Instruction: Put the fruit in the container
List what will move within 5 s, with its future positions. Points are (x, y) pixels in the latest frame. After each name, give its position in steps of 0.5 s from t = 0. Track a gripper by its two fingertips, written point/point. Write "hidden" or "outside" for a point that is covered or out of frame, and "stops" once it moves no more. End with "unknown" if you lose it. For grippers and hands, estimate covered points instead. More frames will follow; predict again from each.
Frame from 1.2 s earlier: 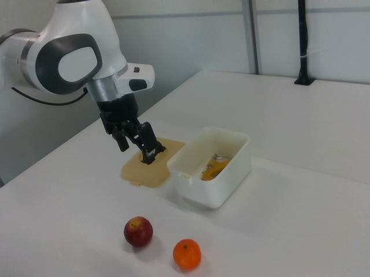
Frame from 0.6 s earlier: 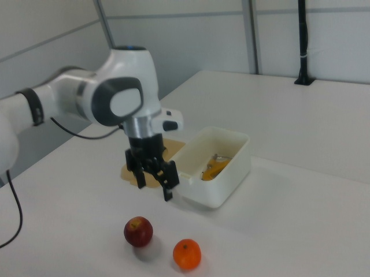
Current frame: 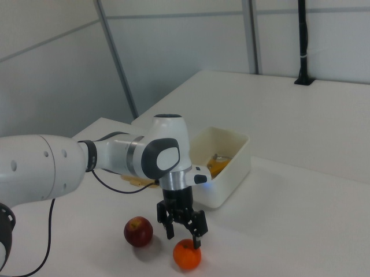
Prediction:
orange: (187, 254) (192, 219) (196, 183) (201, 159) (204, 174) (205, 177) (207, 180) stops
red apple: (138, 232) (138, 232) (138, 232) (138, 232) (138, 232) (139, 234) (140, 235) (141, 231) (150, 217) (170, 193) (190, 170)
gripper: (197, 246)/(172, 238) (199, 259)/(177, 252) (207, 199)/(187, 194) (214, 155)/(196, 149) (209, 160)/(188, 152) (166, 186)/(146, 181) (155, 227)/(132, 223) (151, 236)/(129, 233) (161, 200)/(140, 197) (184, 150)/(164, 146) (193, 154)/(173, 147)

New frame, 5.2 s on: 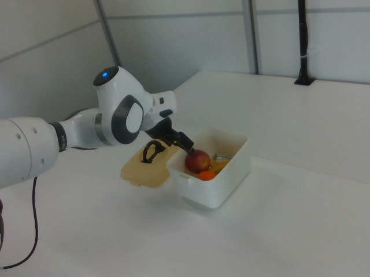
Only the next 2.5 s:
red apple: (198, 162) (205, 157) (212, 152) (216, 150) stops
gripper: (192, 153)/(173, 145) (170, 172)/(152, 164) (166, 173)/(143, 163) (163, 167)/(139, 157) (168, 169)/(144, 158) (173, 172)/(149, 160)

